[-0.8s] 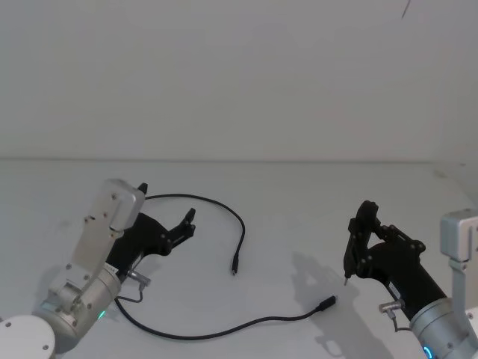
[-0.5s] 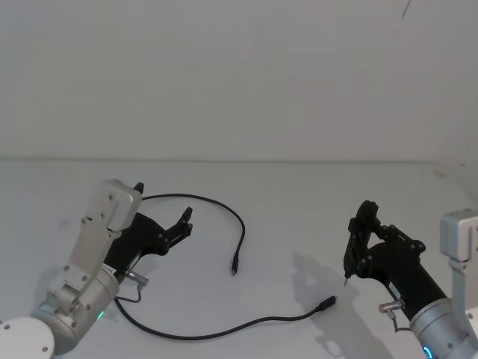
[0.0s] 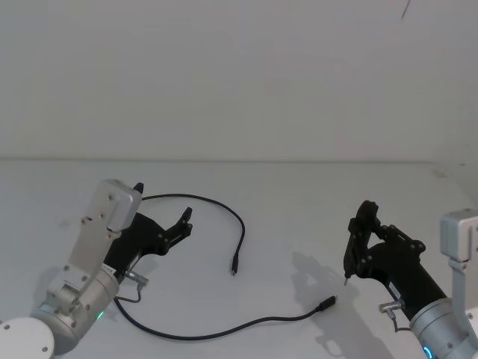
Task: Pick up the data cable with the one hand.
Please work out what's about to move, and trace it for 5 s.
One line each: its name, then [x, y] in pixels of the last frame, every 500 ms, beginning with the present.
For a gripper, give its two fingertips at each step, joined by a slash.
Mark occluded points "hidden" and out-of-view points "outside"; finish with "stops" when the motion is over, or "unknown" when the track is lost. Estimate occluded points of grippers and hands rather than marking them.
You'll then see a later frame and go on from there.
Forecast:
black data cable: [203, 266] [203, 266] [203, 266] [203, 266] [203, 266] [203, 266] [203, 266] [199, 264] [196, 262] [194, 260] [195, 254]
black tester pen: [355, 244] [355, 244] [355, 244] [355, 244] [355, 244] [355, 244] [355, 244] [355, 244] [355, 244] [354, 238] [353, 215]
robot's left gripper: [143, 182]/[190, 208] [144, 183]/[191, 209] [161, 192]/[205, 222] [186, 224]/[225, 261] [219, 260]/[252, 303] [234, 268]/[266, 309] [243, 281]/[274, 321] [253, 290]/[274, 318] [259, 300]/[267, 310] [260, 303]/[263, 306] [265, 281]/[267, 284]
robot's right gripper: [355, 218]/[369, 215] [355, 219]/[369, 215] [355, 219]/[369, 215] [355, 219]/[369, 215] [355, 219]/[369, 215] [355, 219]/[369, 215] [355, 219]/[369, 215] [355, 219]/[369, 215] [355, 219]/[369, 215] [355, 216]/[369, 212] [356, 188]/[370, 185]

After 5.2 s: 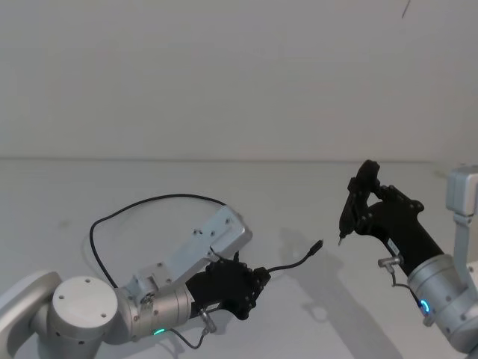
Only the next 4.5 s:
black data cable: [196, 251] [197, 247] stops
black tester pen: [353, 203] [347, 188] [342, 184] [338, 183] [335, 182] [338, 179] [340, 181] [340, 183] [339, 186] [338, 187]
robot's left gripper: [268, 272]/[270, 275] [270, 262]/[272, 265] [270, 259]/[273, 262] stops
robot's right gripper: [355, 177]/[369, 174] [350, 161]/[363, 158] [343, 156]/[357, 153] [340, 156]/[353, 153] [337, 156]/[350, 153] [339, 157]/[353, 154] [342, 159]/[356, 155] [342, 159]/[356, 156] [340, 160]/[354, 157] [339, 162]/[353, 158]

